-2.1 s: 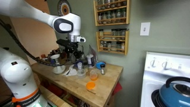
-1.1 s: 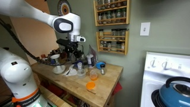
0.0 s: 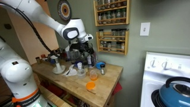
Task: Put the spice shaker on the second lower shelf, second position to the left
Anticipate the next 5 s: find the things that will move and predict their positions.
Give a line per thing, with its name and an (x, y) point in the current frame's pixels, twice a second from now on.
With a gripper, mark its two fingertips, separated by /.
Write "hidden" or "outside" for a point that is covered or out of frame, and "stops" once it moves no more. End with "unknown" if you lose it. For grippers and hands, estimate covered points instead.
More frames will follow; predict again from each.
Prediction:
glass spice shaker with black lid: (103, 69) (103, 69) (103, 69) (103, 69) (103, 69) (103, 69) (103, 70) (103, 69) (102, 64) (100, 51) (97, 38)
gripper: (92, 57)/(84, 56) (98, 60)/(91, 58) (99, 60)/(92, 58) (100, 60)/(93, 59) (104, 63)/(97, 62) (105, 65)/(98, 64) (107, 67)/(100, 66) (105, 69)/(101, 68) (105, 62)/(101, 61) (103, 47)/(98, 46) (100, 35)/(95, 35)

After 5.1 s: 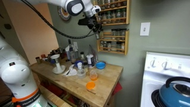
glass spice shaker with black lid: (97, 34) (101, 31) (105, 31) (107, 31) (108, 32) (107, 32) (107, 32) (107, 33) stops
gripper: (99, 33)/(95, 32) (103, 28)/(99, 28) (107, 29)/(103, 29) (109, 31)/(105, 30) (110, 32)/(106, 32) (110, 31)/(106, 31) (109, 32)/(105, 31) (110, 33)/(105, 32) (111, 33)/(104, 32) (109, 36)/(102, 35) (103, 43)/(95, 41)

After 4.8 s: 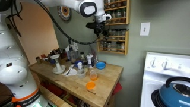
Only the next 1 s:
gripper: (107, 40)/(99, 38) (98, 45)/(90, 43) (90, 46)/(81, 46)

